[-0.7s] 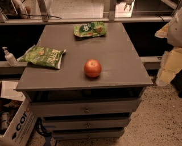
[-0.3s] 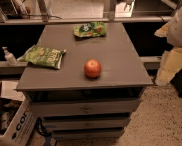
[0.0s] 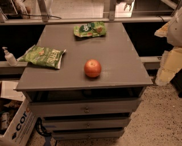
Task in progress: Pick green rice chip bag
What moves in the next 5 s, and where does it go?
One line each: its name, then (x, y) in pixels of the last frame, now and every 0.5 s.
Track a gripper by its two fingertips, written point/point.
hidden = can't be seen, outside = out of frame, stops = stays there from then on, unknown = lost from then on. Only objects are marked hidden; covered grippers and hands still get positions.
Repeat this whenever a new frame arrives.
robot gripper: (160, 84)/(155, 34) (145, 71)/(145, 28) (126, 58)/(130, 22) (125, 58)/(130, 22) (120, 53)/(127, 22) (112, 47)/(123, 21) (106, 42)/(119, 22) (100, 38)/(115, 22) (95, 36)/(109, 22) (90, 35)/(104, 22) (89, 33)/(99, 24)

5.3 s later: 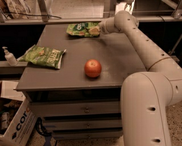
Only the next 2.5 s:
green rice chip bag: (83, 30) (84, 29) (85, 29) (89, 30) (92, 28) (95, 23)
robot gripper: (89, 31)/(95, 26) (91, 31)/(95, 27) (93, 31)/(94, 28) (97, 29)/(98, 26) (100, 27)/(102, 24) (105, 22)/(106, 19)

